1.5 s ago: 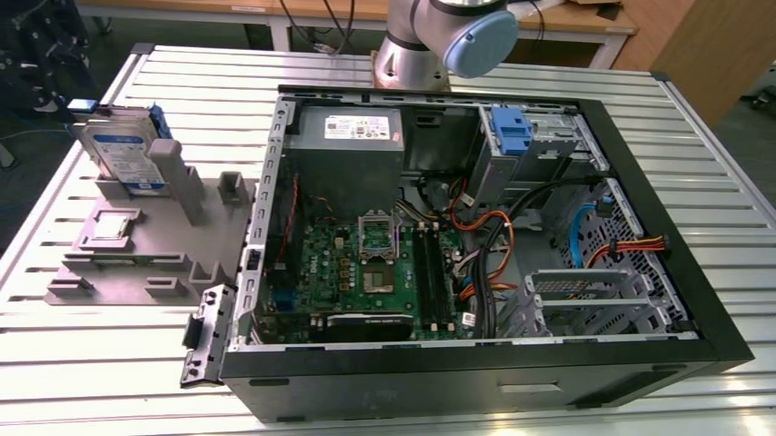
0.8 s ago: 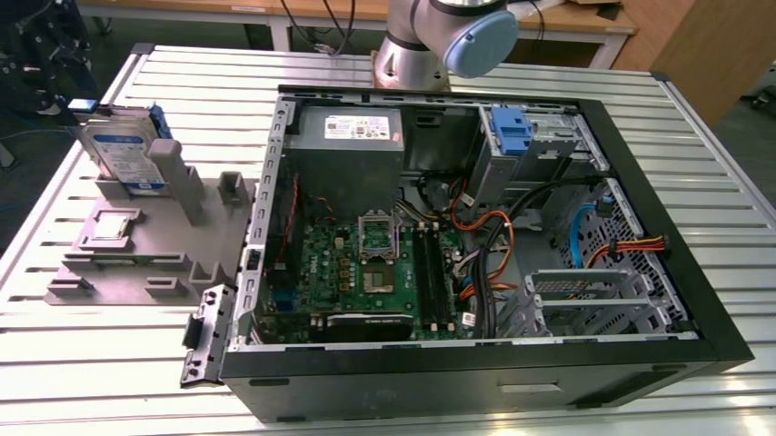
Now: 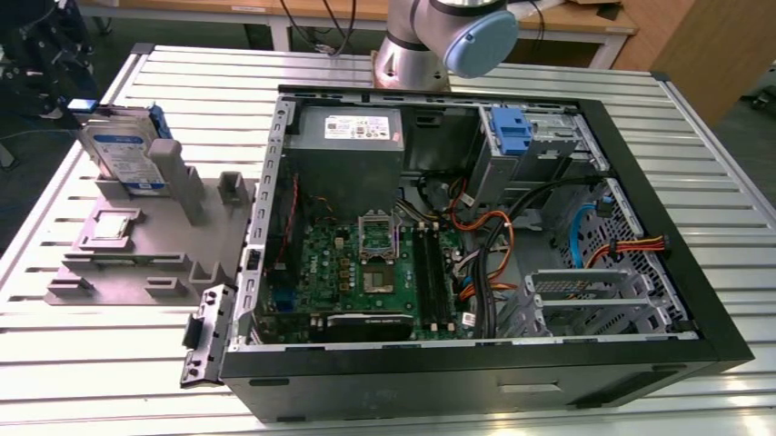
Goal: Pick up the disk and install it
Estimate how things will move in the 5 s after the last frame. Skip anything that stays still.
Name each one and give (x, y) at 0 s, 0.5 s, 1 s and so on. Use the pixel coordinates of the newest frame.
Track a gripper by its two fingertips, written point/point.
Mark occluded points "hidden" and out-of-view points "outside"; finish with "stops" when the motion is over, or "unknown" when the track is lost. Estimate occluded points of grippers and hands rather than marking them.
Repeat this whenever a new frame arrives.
black robot gripper: (68, 125)/(93, 98) (71, 128)/(96, 102) (74, 132)/(99, 106) (77, 136)/(102, 109) (80, 140)/(104, 113) (82, 140)/(102, 114) (85, 140)/(100, 116) stops

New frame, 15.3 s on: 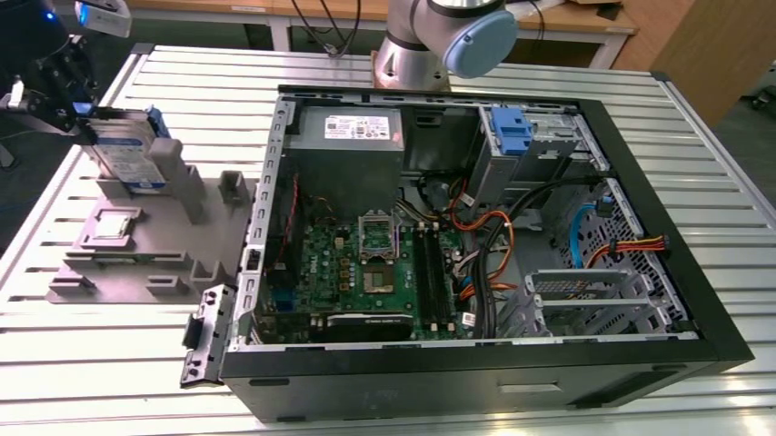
hard disk in blue caddy: (127, 149) (127, 149) (127, 149) (126, 147) (125, 146) (124, 145) (122, 143) (121, 139) (119, 136) stops
black robot gripper: (90, 142)/(98, 121) (90, 142)/(98, 121) (89, 141)/(98, 121) (88, 140)/(96, 119) (86, 138)/(95, 118) (85, 137)/(93, 116) (82, 134)/(91, 114) (80, 131)/(89, 110) (78, 127)/(86, 107) (75, 124)/(85, 103) (73, 120)/(83, 100)

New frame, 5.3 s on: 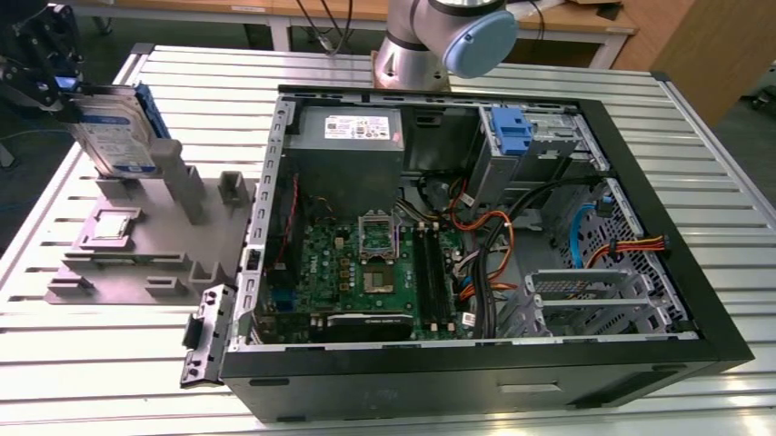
hard disk in blue caddy: (115, 130) (115, 128) (114, 127) (114, 125) (113, 124) (112, 121) (110, 119) stops
black robot gripper: (72, 119)/(81, 98) (71, 117)/(80, 97) (70, 116)/(80, 95) (69, 115)/(79, 94) (68, 113)/(78, 93) (65, 110)/(75, 90) (63, 107)/(73, 86) (61, 104)/(71, 84) stops

